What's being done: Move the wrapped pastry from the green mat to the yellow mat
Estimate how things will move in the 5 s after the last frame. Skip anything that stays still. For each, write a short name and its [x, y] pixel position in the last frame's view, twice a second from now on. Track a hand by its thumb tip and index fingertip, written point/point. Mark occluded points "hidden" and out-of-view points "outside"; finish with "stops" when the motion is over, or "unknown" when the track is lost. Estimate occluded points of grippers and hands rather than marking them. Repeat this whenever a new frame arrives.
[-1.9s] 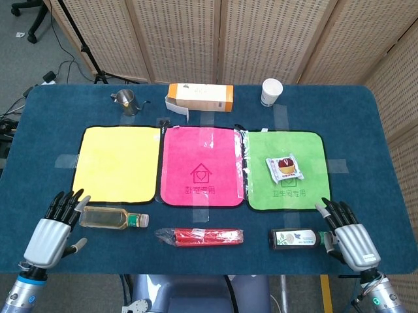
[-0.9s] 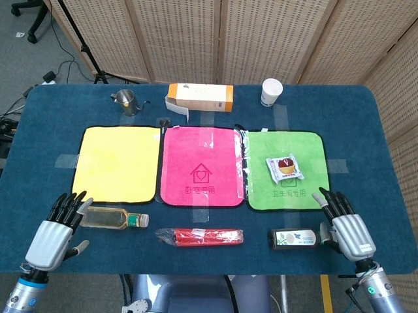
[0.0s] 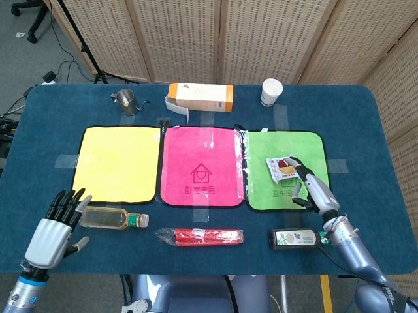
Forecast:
wrapped pastry: [285, 168] [285, 168] [285, 168] [285, 168] [283, 168] [277, 167] [269, 164] [262, 161] [258, 160] stops
left robot hand: [88, 237]/[91, 196] [89, 238]/[93, 196] [89, 237]/[93, 196] [90, 239]/[95, 198] [91, 240]/[96, 199] [93, 241]/[98, 200] [94, 243]/[101, 202] [96, 245]/[103, 204] [97, 245]/[105, 204] [97, 246]/[106, 205] [99, 247]/[108, 206]
right robot hand: [299, 183]/[285, 159] [297, 173]/[285, 153] [301, 172]/[290, 154] [305, 174]/[294, 156] [302, 177]/[291, 160] [293, 181]/[281, 164] [284, 182]/[271, 165] [274, 184]/[260, 167] [258, 186]/[243, 170] [255, 184]/[240, 167] [273, 177]/[258, 160]

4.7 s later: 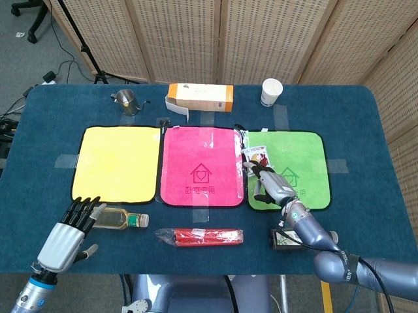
wrapped pastry: [257, 160] [257, 160] [257, 160] [257, 160] [251, 161] [238, 163] [229, 164] [223, 167] stops
left robot hand: [97, 246]/[106, 205] [100, 248]/[109, 207] [101, 248]/[110, 209] [102, 250]/[113, 211] [103, 253]/[116, 213] [105, 254]/[117, 214] [105, 254]/[118, 215] [106, 255]/[120, 216] [106, 255]/[120, 216] [104, 252]/[116, 212] [103, 252]/[114, 211]
right robot hand: [259, 181]/[244, 164] [281, 173]/[268, 157] [275, 167]/[261, 151] [273, 169]/[259, 153] [265, 172]/[251, 158] [251, 179]/[237, 166] [240, 185]/[224, 171] [226, 191]/[209, 178] [210, 198]/[192, 185] [221, 197]/[201, 181] [255, 211]/[234, 190]

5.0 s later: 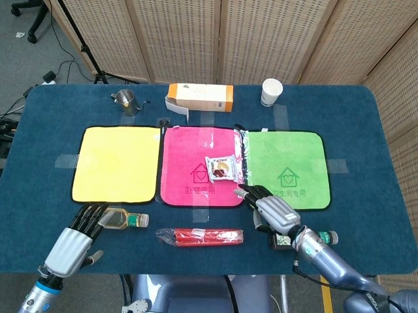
wrapped pastry: [222, 169] [222, 169] [222, 169] [222, 169] [222, 169] [222, 169] [222, 169] [222, 169] [221, 169] [207, 167] [191, 167]
left robot hand: [103, 252]/[114, 211] [102, 251]/[112, 212] [105, 250]/[117, 211] [126, 229]/[149, 194] [156, 201]/[188, 173] [192, 192]/[220, 171] [213, 186]/[234, 172] [226, 182]/[242, 170] [222, 183]/[237, 171] [208, 181]/[223, 170] [191, 182]/[207, 170]
right robot hand: [255, 211]/[234, 190] [292, 223]/[272, 200] [319, 233]/[299, 207] [323, 232]/[304, 205] [329, 225]/[310, 199] [335, 220]/[318, 194] [342, 216]/[325, 190] [346, 214]/[330, 187] [344, 214]/[329, 187] [341, 214]/[326, 189] [337, 216]/[322, 191]

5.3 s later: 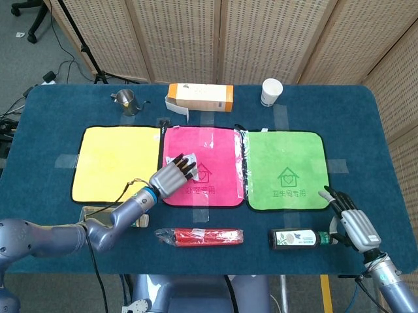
wrapped pastry: [182, 168] [163, 167] [157, 166] [157, 166] [157, 166] [145, 166] [126, 166] [116, 167] [119, 168] stops
left robot hand: [182, 183]/[197, 171] [160, 183]/[176, 170] [144, 184]/[161, 170] [135, 181]/[153, 164] [150, 181]/[168, 166] [145, 181]/[161, 168] [124, 181]/[140, 166] [109, 180]/[125, 160] [107, 177]/[121, 145] [95, 213]/[99, 171] [83, 229]/[84, 186]
right robot hand: [335, 217]/[319, 192] [333, 218]/[317, 193] [330, 220]/[314, 194] [329, 220]/[312, 196] [330, 220]/[314, 195] [329, 220]/[313, 196] [327, 222]/[310, 198] [325, 224]/[308, 200] [322, 228]/[306, 202] [323, 227]/[314, 198] [328, 224]/[323, 193]

